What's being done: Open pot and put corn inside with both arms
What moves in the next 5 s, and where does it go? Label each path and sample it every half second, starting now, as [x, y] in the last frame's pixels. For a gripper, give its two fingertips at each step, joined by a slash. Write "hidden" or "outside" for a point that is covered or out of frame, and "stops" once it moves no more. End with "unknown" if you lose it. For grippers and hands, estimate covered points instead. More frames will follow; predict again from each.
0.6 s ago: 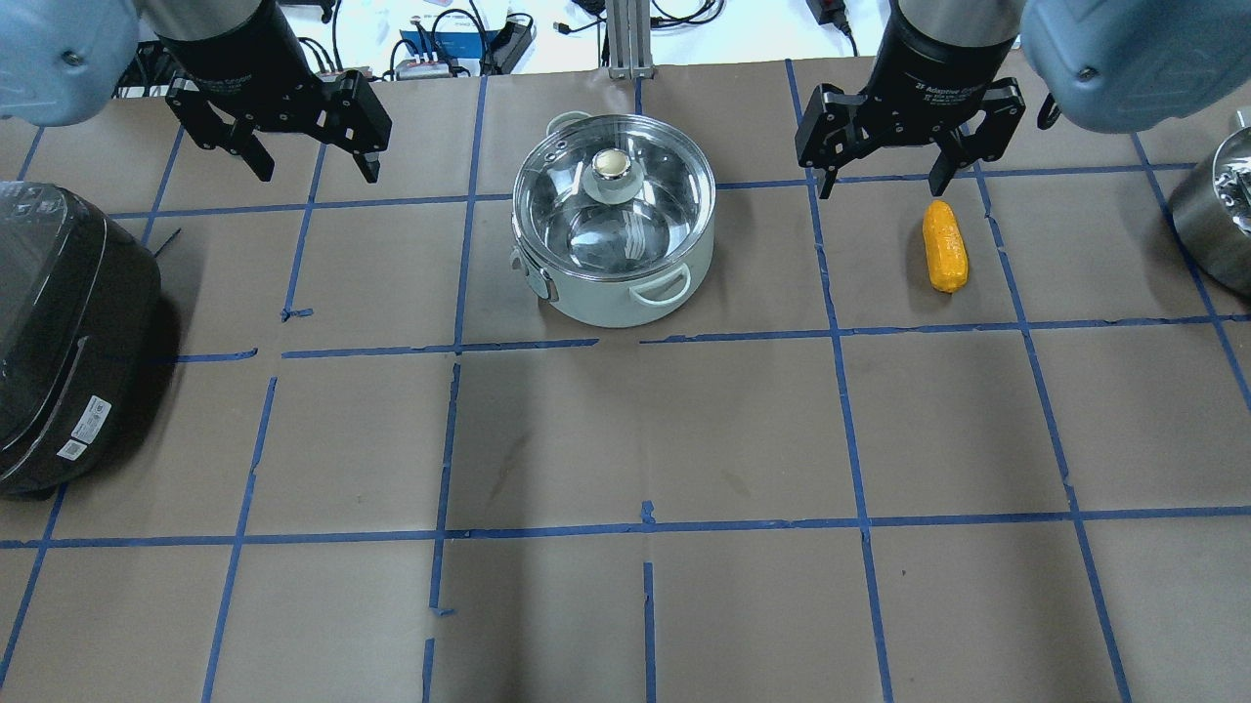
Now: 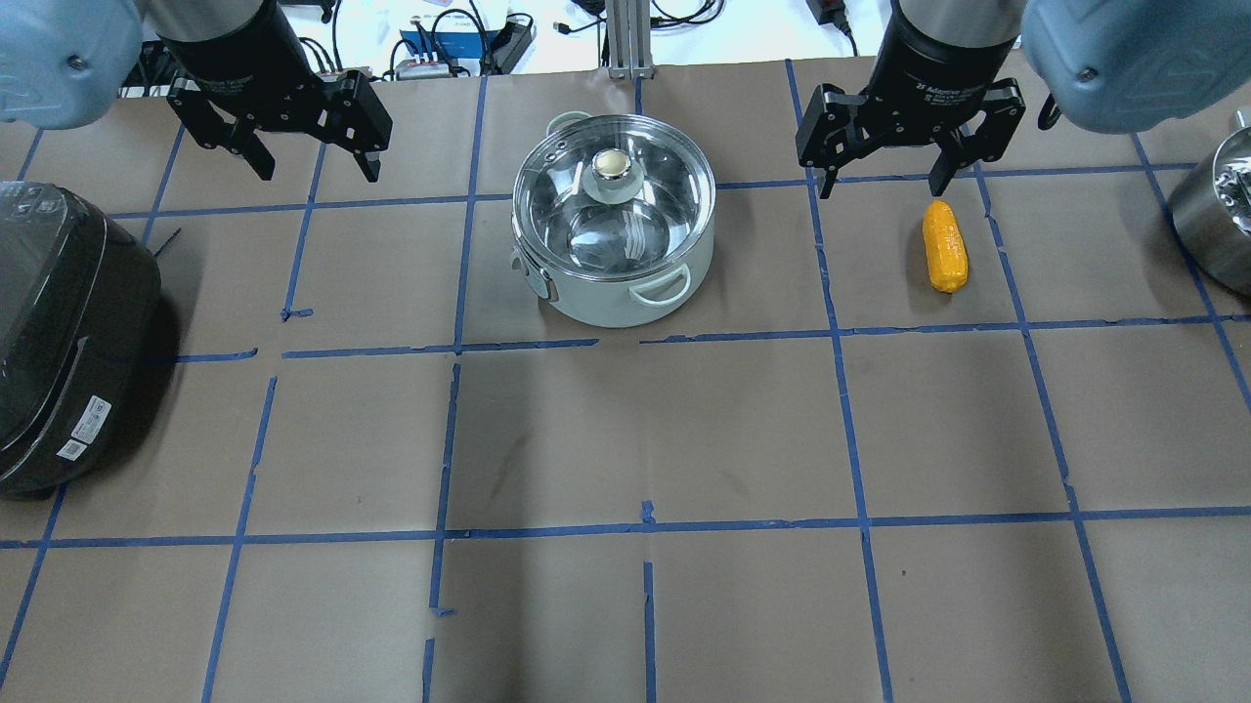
glass pot lid: [614, 195] [614, 195] [614, 195] [614, 195] [614, 195] [614, 195] [614, 195] [614, 195] [614, 193] [590, 173] [480, 141]
yellow corn cob: [944, 246] [944, 246] [944, 246] [944, 246] [944, 246] [944, 246] [965, 225] [972, 199] [971, 182] [938, 160] [804, 137]
robot's left gripper: [277, 174]/[373, 175] [285, 178]/[380, 181] [297, 159]/[392, 159] [481, 109]/[568, 102] [590, 136]/[667, 130] [595, 158]/[671, 154] [591, 164]/[666, 163] [589, 178]/[661, 176] [596, 177]/[647, 176] [581, 151]/[623, 150] [442, 104]/[487, 100]
robot's right gripper: [826, 191]/[928, 190] [828, 182]/[928, 181] [853, 89]/[947, 89] [930, 144]/[1007, 144] [911, 230]/[976, 230] [913, 254]/[959, 253] [939, 232]/[968, 230] [938, 201]/[971, 198] [941, 186]/[981, 184] [915, 167]/[955, 164] [773, 116]/[808, 113]

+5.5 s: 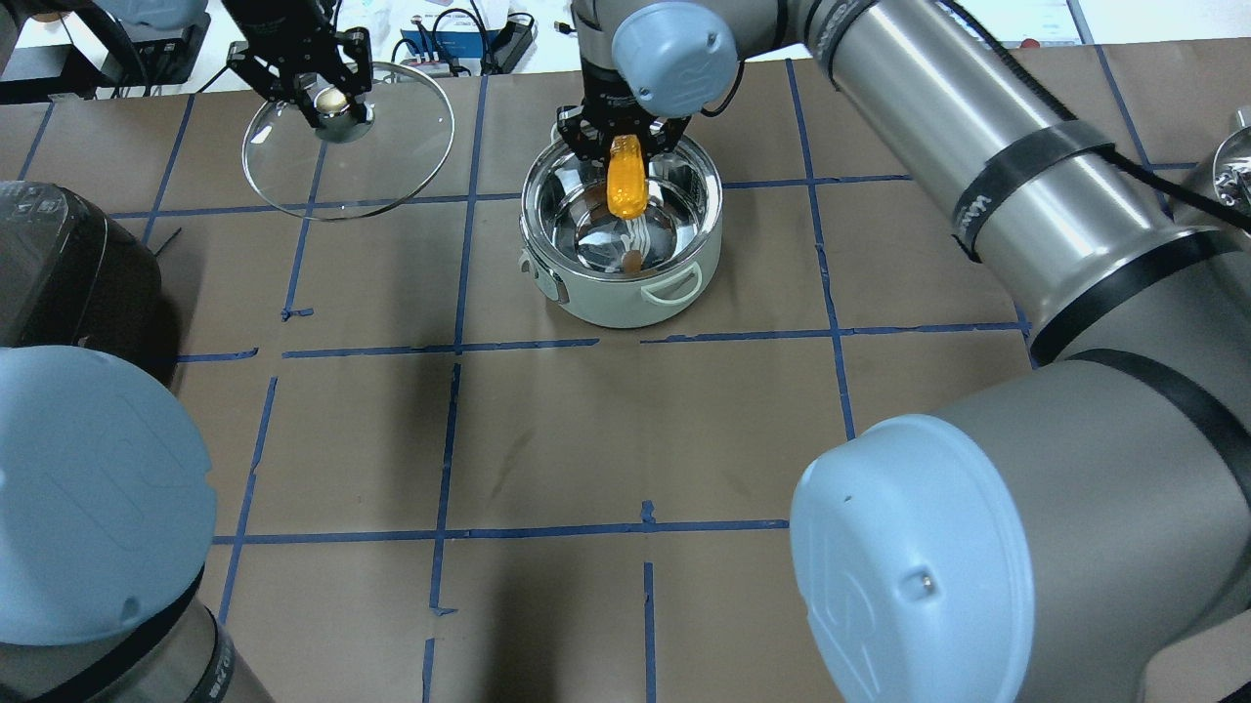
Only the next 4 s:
glass pot lid: [348, 141] [363, 205] [373, 242] stops
yellow corn cob: [625, 174] [613, 216] [618, 227] stops
robot's left gripper: [322, 124]/[363, 119] [339, 194]/[374, 190] [348, 229]/[383, 225] [316, 210]/[383, 200] [268, 180]/[355, 167] [269, 180]/[365, 172] stops
robot's right gripper: [616, 175]/[647, 172] [599, 221]/[631, 217] [586, 212]/[656, 202] [675, 163]/[758, 159] [797, 206]/[890, 207] [790, 194]/[885, 195] [787, 178]/[888, 178] stops

